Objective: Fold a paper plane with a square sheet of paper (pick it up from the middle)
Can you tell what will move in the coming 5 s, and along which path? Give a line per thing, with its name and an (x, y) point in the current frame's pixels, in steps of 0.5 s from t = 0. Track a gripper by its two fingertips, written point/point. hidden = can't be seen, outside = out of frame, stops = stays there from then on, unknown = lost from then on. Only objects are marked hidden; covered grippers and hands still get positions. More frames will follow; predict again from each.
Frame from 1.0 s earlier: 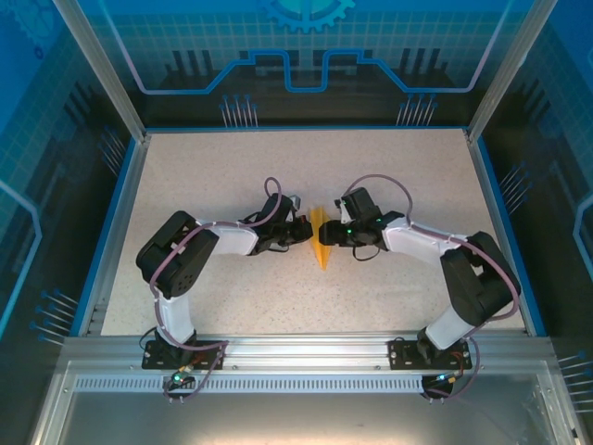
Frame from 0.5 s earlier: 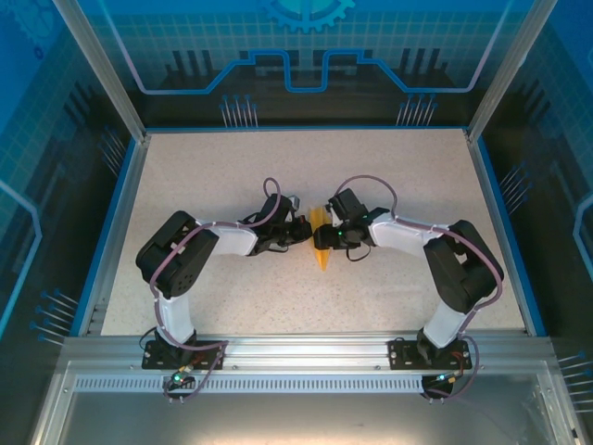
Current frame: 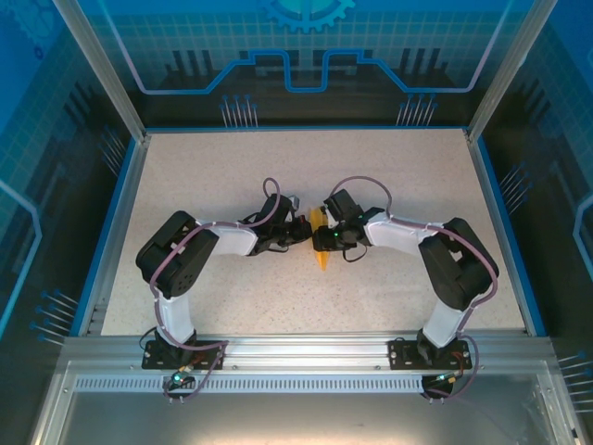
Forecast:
orange paper plane: (321, 234) (320, 234) (323, 234) (323, 235) (322, 232) (308, 212) stops
robot's left gripper: (310, 232)/(310, 232) (309, 233)/(310, 233) (284, 217)/(291, 213) (280, 224)/(288, 220) (277, 226)/(286, 222) (255, 231)/(271, 223) (250, 234)/(268, 225) (249, 234)/(268, 225) (231, 227)/(255, 216) (185, 209)/(216, 196) (176, 219)/(208, 211)
robot's right gripper: (317, 244)/(328, 244) (321, 246)/(324, 246) (329, 241)/(331, 241) (326, 246)/(331, 245) (328, 241)/(329, 241) (314, 222)/(316, 222) (312, 224)/(316, 223) (311, 224)/(318, 222) (315, 184)/(341, 182) (400, 193)/(435, 199) (409, 213)/(442, 219)

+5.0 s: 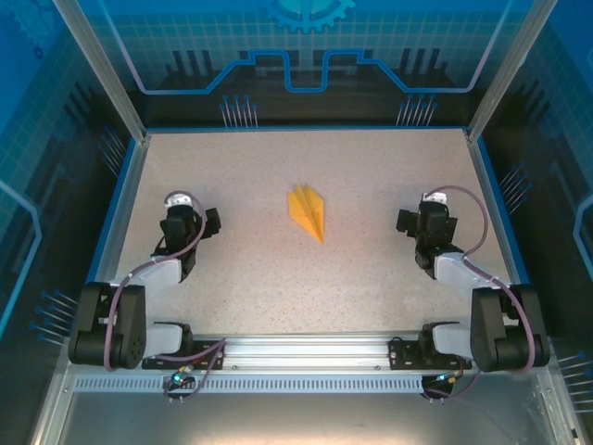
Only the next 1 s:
robot's left gripper: (177, 219)/(208, 211) (190, 210)/(219, 208) (196, 207)/(225, 206)
robot's right gripper: (409, 213)/(442, 219) (393, 207)/(425, 206) (388, 206)/(419, 204)

